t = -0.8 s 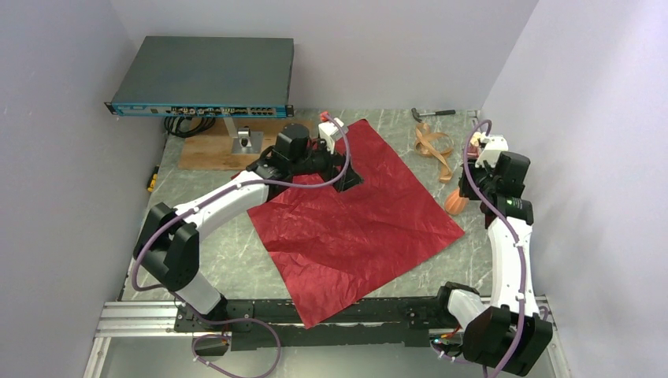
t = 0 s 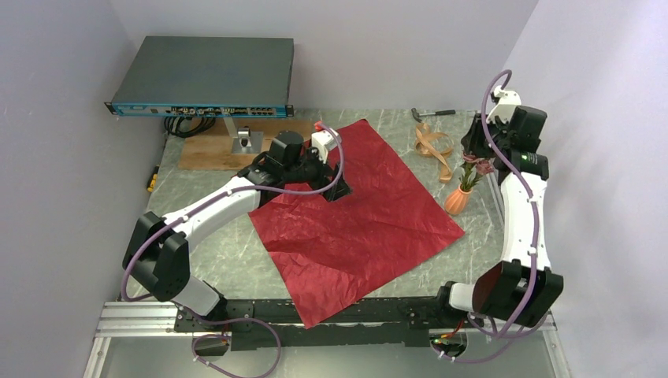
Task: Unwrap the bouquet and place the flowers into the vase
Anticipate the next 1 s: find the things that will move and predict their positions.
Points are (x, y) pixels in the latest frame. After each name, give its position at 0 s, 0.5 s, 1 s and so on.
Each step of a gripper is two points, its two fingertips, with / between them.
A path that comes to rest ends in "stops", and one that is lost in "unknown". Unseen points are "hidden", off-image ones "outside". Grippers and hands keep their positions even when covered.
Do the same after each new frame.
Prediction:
robot's left gripper: (334, 173)/(351, 190) (326, 175)/(344, 191) (295, 175)/(315, 190)
robot's right gripper: (463, 140)/(473, 140) (455, 153)/(471, 153) (409, 148)/(437, 138)

